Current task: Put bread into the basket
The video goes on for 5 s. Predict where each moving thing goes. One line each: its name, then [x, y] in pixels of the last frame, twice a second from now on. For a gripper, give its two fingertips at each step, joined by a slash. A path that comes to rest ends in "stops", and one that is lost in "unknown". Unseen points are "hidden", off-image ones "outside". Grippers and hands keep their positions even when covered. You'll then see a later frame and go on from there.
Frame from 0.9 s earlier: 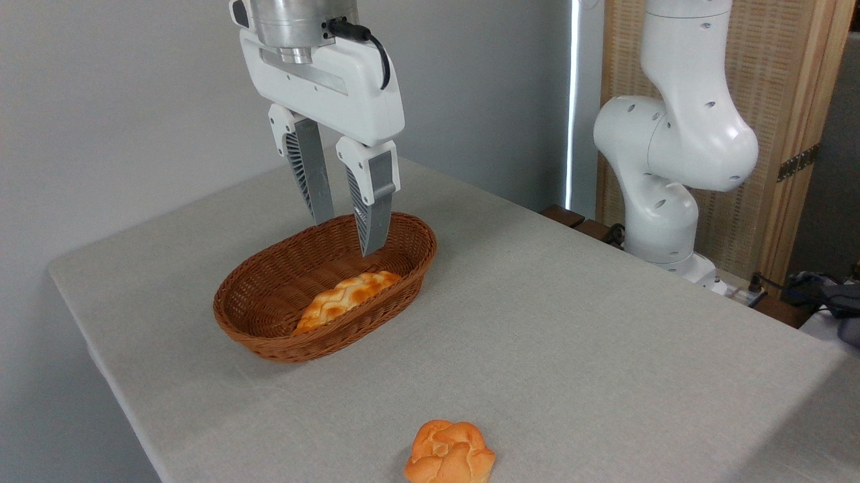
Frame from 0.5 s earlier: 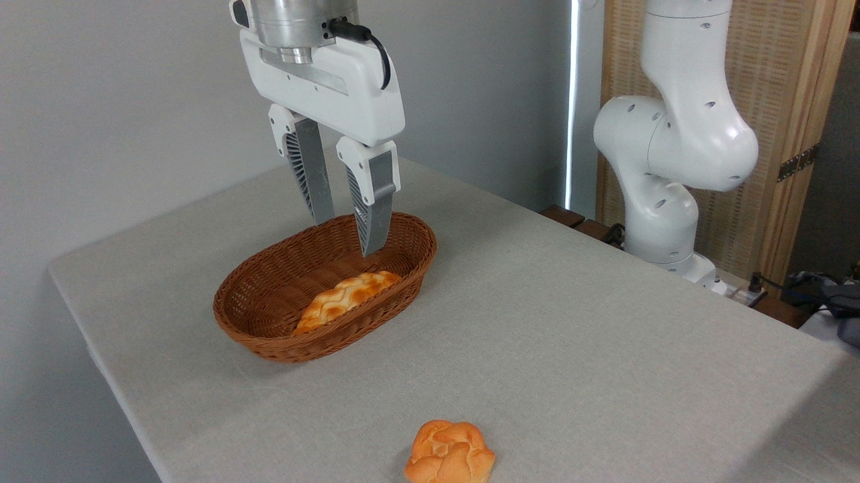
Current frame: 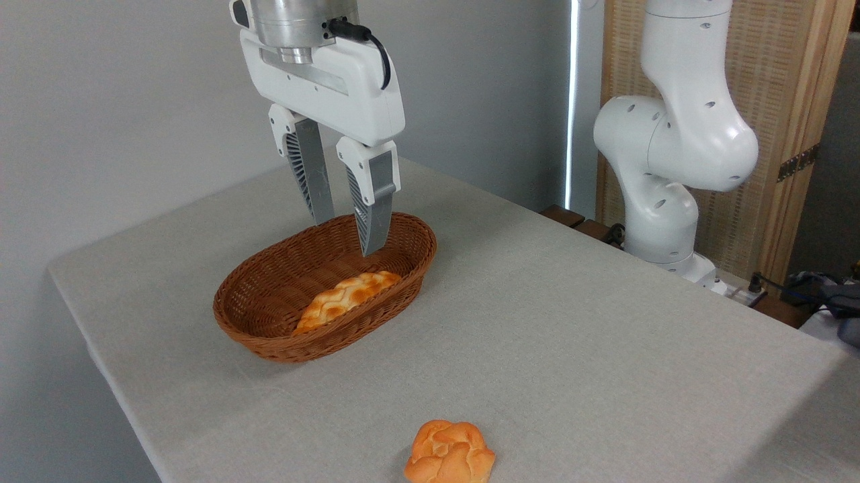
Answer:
robot gripper: [324, 221]/[368, 255] [324, 222]/[369, 255] [325, 229]/[370, 261] [356, 300]/[407, 334] [408, 371]/[463, 406] [428, 405]/[480, 442] [429, 428]/[473, 465] [432, 442]/[472, 479] [433, 445]/[468, 481] [436, 447]/[464, 476] [432, 442]/[455, 466]

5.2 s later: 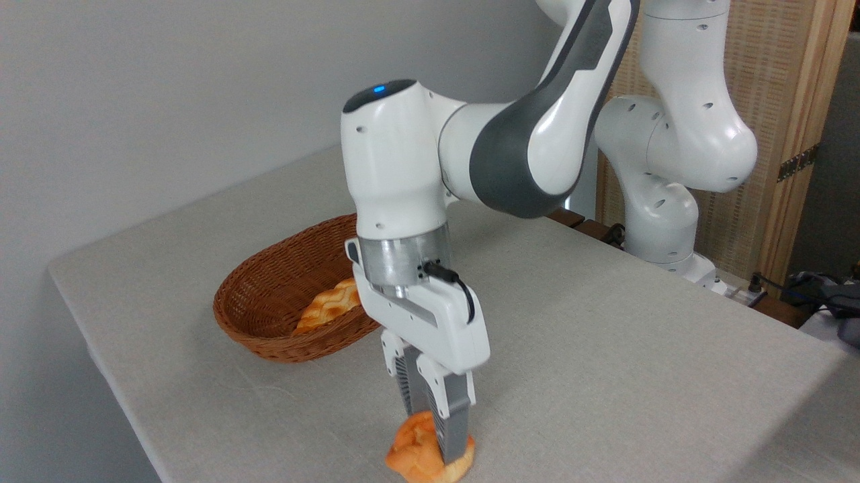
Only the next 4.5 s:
round orange knotted bread roll: [431, 448] [386, 311] [363, 234] [365, 222] [368, 242] [369, 253] stops
robot gripper: [427, 439]/[450, 462] [382, 295]/[404, 318] [358, 223]/[380, 237] [359, 213]/[381, 227] [358, 222]/[386, 234] [350, 227]/[385, 243] [338, 230]/[382, 252] [330, 232]/[378, 258] [327, 230]/[371, 258] [325, 229]/[367, 258]

